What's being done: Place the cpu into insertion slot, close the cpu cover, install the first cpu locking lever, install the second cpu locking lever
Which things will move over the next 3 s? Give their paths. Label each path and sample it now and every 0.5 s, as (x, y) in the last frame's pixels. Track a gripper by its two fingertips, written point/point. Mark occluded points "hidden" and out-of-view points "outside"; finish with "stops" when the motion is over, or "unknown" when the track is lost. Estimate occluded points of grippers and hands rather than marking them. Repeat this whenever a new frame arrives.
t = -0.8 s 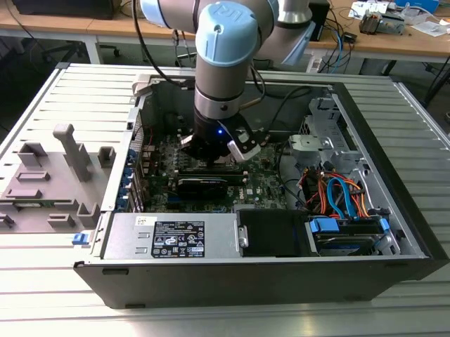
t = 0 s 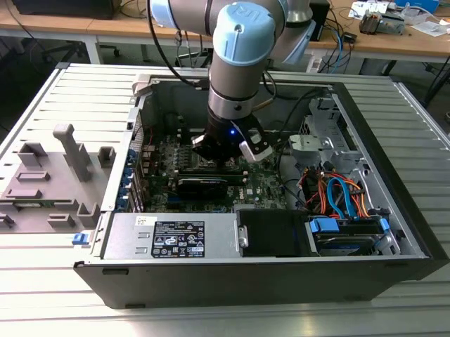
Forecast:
gripper: (220, 168)/(219, 168) (222, 175)/(221, 175) (223, 169)/(223, 169) (223, 163)/(223, 163) (223, 157)/(222, 157) (223, 151)/(223, 151) (223, 151)/(223, 151)

